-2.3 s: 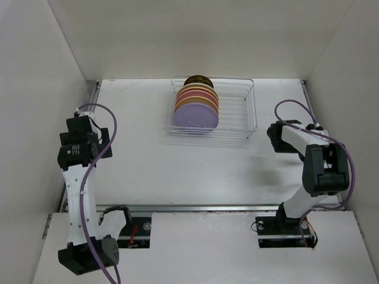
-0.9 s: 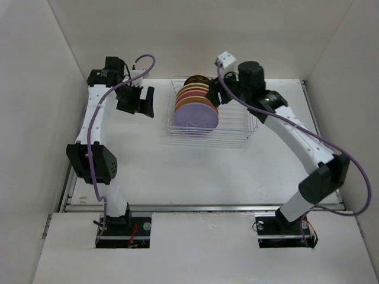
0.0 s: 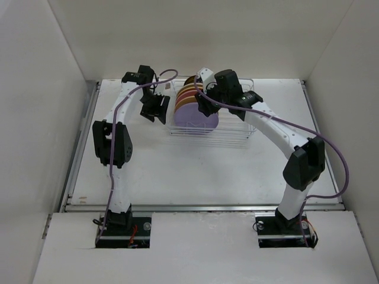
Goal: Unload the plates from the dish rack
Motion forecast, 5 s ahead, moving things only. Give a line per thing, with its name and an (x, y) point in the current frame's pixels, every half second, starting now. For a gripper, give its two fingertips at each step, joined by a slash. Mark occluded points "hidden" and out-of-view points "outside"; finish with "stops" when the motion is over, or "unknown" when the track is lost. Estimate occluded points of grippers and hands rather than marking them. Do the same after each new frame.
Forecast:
purple plate: (196, 118) (195, 116) (196, 106) (200, 124) (197, 160) (195, 175) (195, 176) (195, 176) (195, 176) hidden hidden
large yellow plate: (197, 112) (195, 111) (194, 111) (193, 111) (193, 111) (194, 107) (193, 97) (192, 117) (193, 150) (195, 175) (194, 176)
robot's left gripper: (155, 121)/(165, 123) (154, 118)/(164, 121) (154, 121)/(166, 123) (158, 113)/(168, 118) (171, 101)/(178, 105) (173, 104)/(174, 105) (171, 96)/(173, 97) (169, 99)/(170, 100) (177, 152)/(177, 153) (178, 154)/(181, 161) (155, 126)/(161, 127)
robot's right gripper: (199, 109)/(206, 102) (204, 103)/(205, 103) (214, 96)/(214, 96) (222, 110)/(222, 110) (215, 165)/(215, 165) (207, 161)/(215, 157) (204, 147)/(213, 142) (211, 136)/(223, 131) (236, 105)/(254, 104) (232, 109)/(252, 108) (207, 101)/(215, 98)

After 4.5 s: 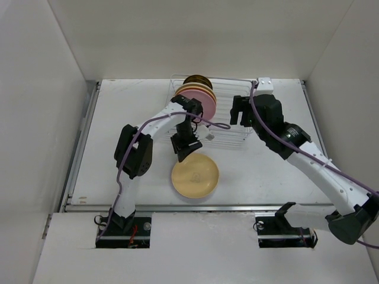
pink plate: (194, 106) (194, 106) (194, 106) (194, 106) (192, 105) (192, 105) (192, 105) (192, 105) (191, 104) (191, 101) (193, 97)
robot's left gripper: (178, 154)/(181, 161) (156, 126)/(162, 128) (153, 118)/(162, 118) (164, 122)/(165, 122) stops
robot's right gripper: (232, 110)/(253, 109) (209, 100)/(216, 98) (197, 96)/(204, 93) (201, 90)/(204, 88) (200, 95)/(204, 92) (192, 103)/(206, 93) (196, 88)/(206, 81) (195, 93)/(201, 88) (200, 90)/(201, 90) (209, 94)/(209, 94) (216, 87)/(216, 87)

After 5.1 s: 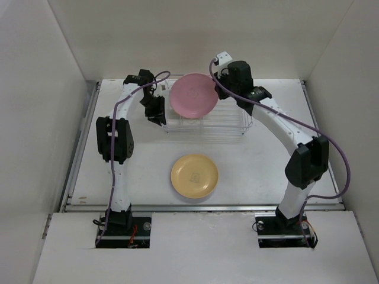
pink plate: (194, 96) (194, 145) (195, 172) stops
large yellow plate: hidden (191, 101) (192, 101) (192, 101) (191, 100) (192, 100) (191, 98) (187, 95) (187, 102) (194, 152) (195, 172)
robot's left gripper: (163, 125)/(166, 124) (160, 117)/(166, 117) (168, 97)/(180, 103) (171, 90)/(178, 94) (173, 94)/(174, 95) (171, 95)/(173, 96) (170, 94)/(171, 95) (165, 87)/(167, 88) (163, 95)/(164, 95) (181, 139)/(181, 141) (182, 151)/(184, 155)
robot's right gripper: (216, 88)/(216, 88) (213, 134)/(213, 134) (204, 160)/(216, 151) (203, 140)/(217, 130) (202, 141)/(217, 131) (202, 140)/(216, 131) (203, 140)/(218, 130) (206, 136)/(222, 127) (221, 120)/(241, 116) (233, 111)/(256, 111) (234, 119)/(256, 118)

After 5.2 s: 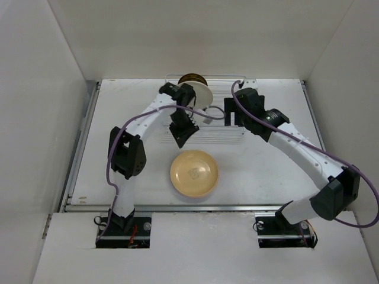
cream plate: (192, 97) (192, 97) (193, 91) (194, 84) (193, 107) (197, 172) (194, 173) stops
small teal patterned plate: hidden hidden hidden (191, 96) hidden (190, 96) (190, 96) (190, 97) (190, 97) (189, 91) (181, 83)
robot's left gripper: (180, 144)/(181, 147) (154, 112)/(163, 114) (163, 116)/(164, 116) (163, 117)/(164, 117) (163, 118)/(164, 118) (162, 119)/(166, 118) (162, 104)/(168, 106) (180, 86)/(188, 95) (179, 90)/(181, 92) (175, 90)/(176, 91) (170, 83)/(172, 84)
robot's right gripper: (229, 117)/(251, 115) (195, 91)/(213, 85) (209, 89)/(210, 89) (216, 80)/(216, 80) (214, 103)/(214, 103) (209, 164)/(218, 158) (210, 150)/(222, 142) (227, 103)/(243, 101) (229, 111)/(246, 110) (225, 112)/(241, 110) (220, 115)/(236, 113)

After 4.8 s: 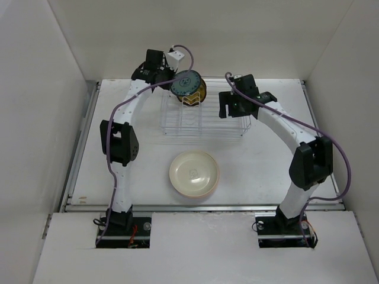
small teal patterned plate: (186, 83) (171, 82) (138, 117) (144, 143) (145, 146) (144, 147) (144, 147) (144, 147) (144, 147) (144, 147) hidden
small amber patterned plate: (191, 92) (191, 92) (191, 92) (191, 92) (191, 89) (196, 73) (160, 92) (150, 117) (146, 114) (136, 131) (143, 143)
robot's left gripper: (171, 83)/(172, 84) (156, 85)/(157, 86) (123, 121)/(124, 121) (129, 147)/(131, 147) (129, 150)/(131, 149) (127, 151)/(132, 150) (119, 120)/(132, 120) (136, 120)/(138, 120) (132, 120)/(134, 120) (123, 137)/(124, 136) (126, 145)/(132, 143)
robot's right gripper: (221, 115)/(236, 113) (215, 101)/(229, 100) (205, 91)/(212, 91) (201, 91)/(208, 91) (203, 93)/(204, 93) (209, 78)/(209, 78) (175, 95)/(176, 95) (163, 119)/(164, 118) (157, 124)/(165, 118) (176, 95)/(188, 90) (197, 72)/(212, 71)

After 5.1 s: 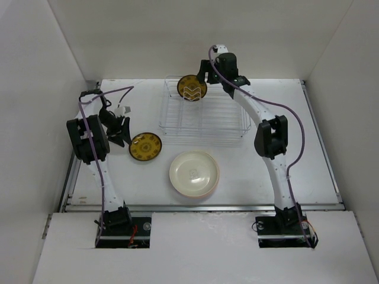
small amber patterned plate: (192, 88) (191, 86) (190, 82) (194, 71) (188, 74) (140, 123) (142, 127) (136, 137) (144, 145) stops
robot's left gripper: (125, 146)/(131, 144) (123, 147)/(130, 146) (123, 146)/(130, 145) (123, 146)/(130, 144) (123, 128)/(132, 126) (127, 116)/(139, 117) (132, 126)/(134, 126) (126, 141)/(127, 141) (129, 144)/(143, 143) (119, 140)/(137, 144) (59, 135)/(85, 129)
robot's right gripper: (197, 76)/(211, 75) (200, 83)/(207, 83) (204, 83)/(204, 83) (207, 74)/(208, 74) (202, 76)/(202, 76) (155, 119)/(155, 119) (155, 121)/(160, 116) (163, 98)/(177, 88) (176, 101)/(190, 93) (190, 96)/(207, 88) (261, 99)/(283, 104)

